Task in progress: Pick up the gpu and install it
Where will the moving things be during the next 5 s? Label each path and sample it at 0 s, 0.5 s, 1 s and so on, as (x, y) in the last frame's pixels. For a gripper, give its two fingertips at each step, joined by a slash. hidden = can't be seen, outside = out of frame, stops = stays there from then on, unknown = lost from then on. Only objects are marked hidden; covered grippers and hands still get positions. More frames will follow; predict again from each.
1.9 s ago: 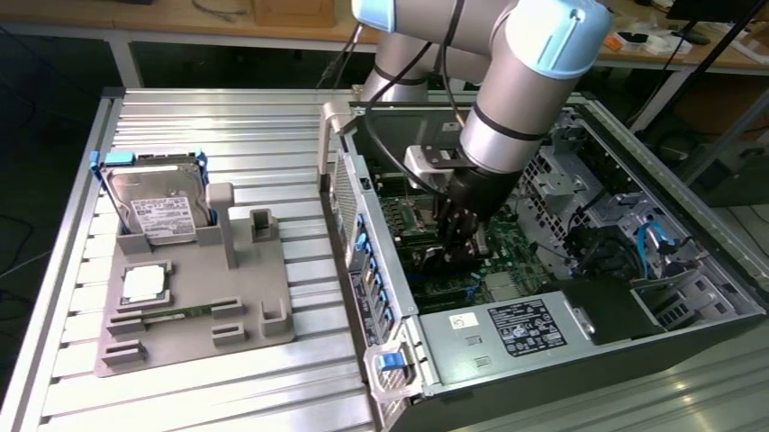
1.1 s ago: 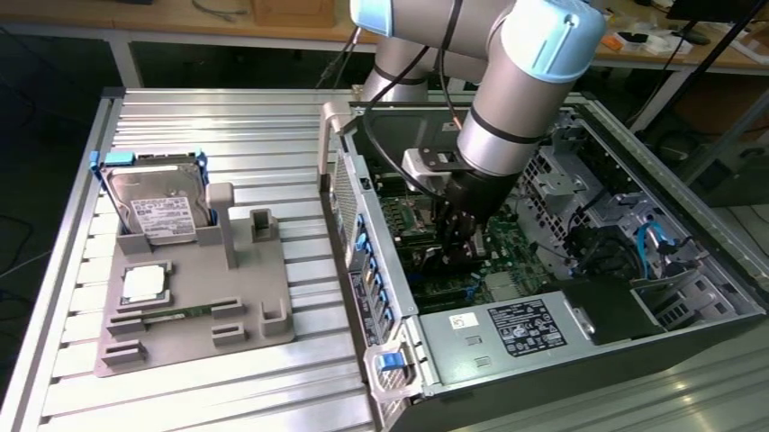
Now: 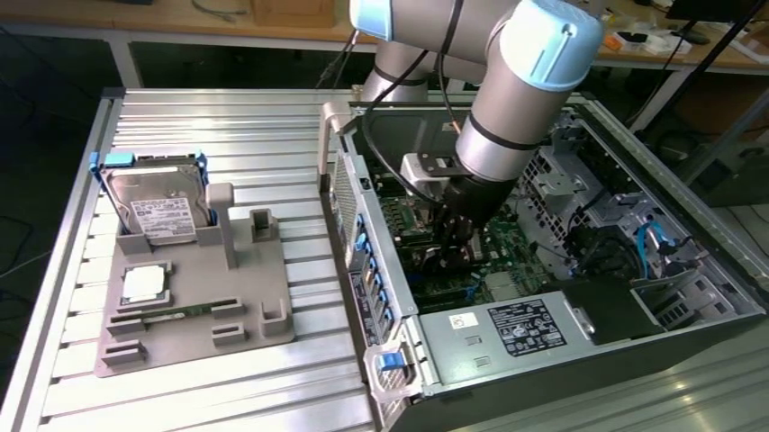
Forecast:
gripper: (433, 256)/(437, 267) (436, 251)/(440, 263) (438, 246)/(443, 258) (441, 242)/(446, 254) (444, 238)/(449, 250) (448, 239)/(449, 242) (449, 240)/(449, 241) (449, 240)/(449, 241) (449, 240)/(449, 241) (448, 240)/(448, 241) (437, 241)/(437, 242)

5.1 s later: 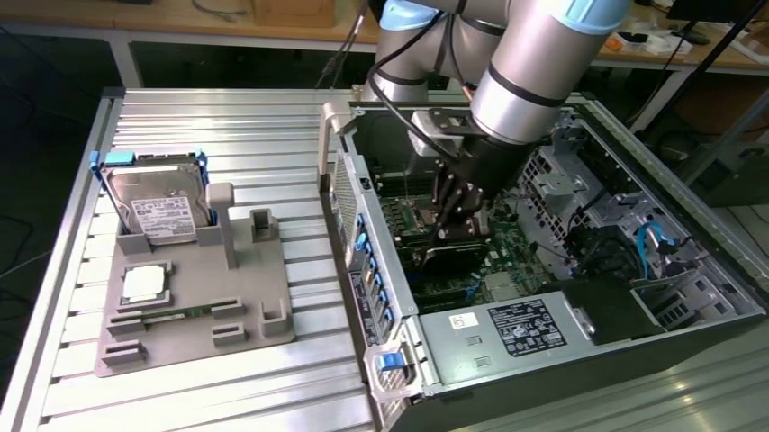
gripper: (435, 242)/(435, 242) (424, 242)/(425, 242) (421, 242)/(421, 243) (410, 244)/(410, 244) (403, 245)/(403, 245) (406, 247)/(407, 247) stops

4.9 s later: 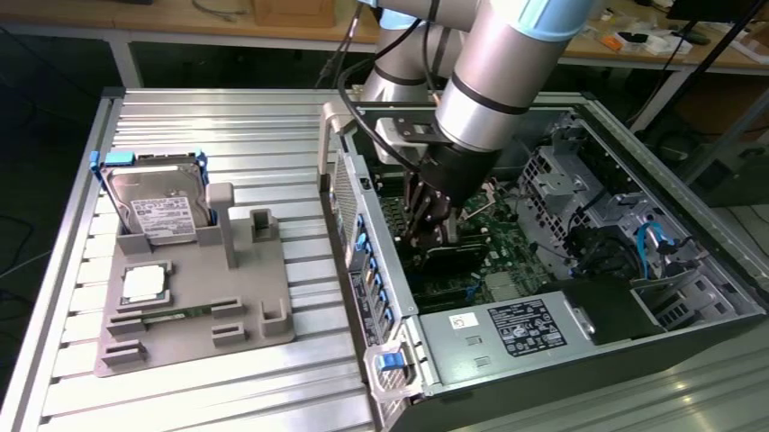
gripper: (408, 250)/(408, 250) (411, 248)/(411, 249) (413, 246)/(413, 246) (416, 241)/(416, 241) (419, 232)/(419, 233) (420, 229)/(420, 229) (417, 226)/(417, 226) (412, 225)/(412, 225) (409, 225)/(409, 225) (405, 226)/(405, 226) (403, 228)/(403, 229)

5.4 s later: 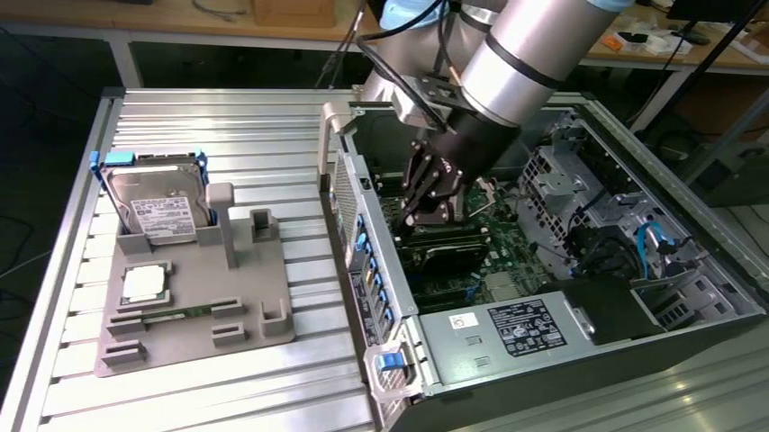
gripper: (401, 230)/(401, 230) (396, 232)/(397, 232) (390, 234)/(390, 234) (387, 236)/(388, 236) (385, 238)/(386, 238) (386, 239)/(386, 239) (388, 236)/(389, 236) (389, 229)/(389, 229) (395, 229)/(395, 229) (401, 229)/(402, 229) (410, 230)/(410, 230)

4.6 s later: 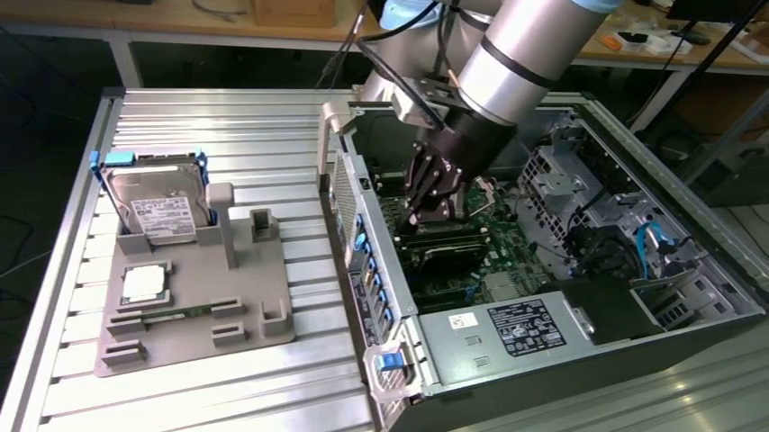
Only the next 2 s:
gripper: (403, 229)/(403, 230) (411, 230)/(411, 230) (420, 231)/(420, 231) stops

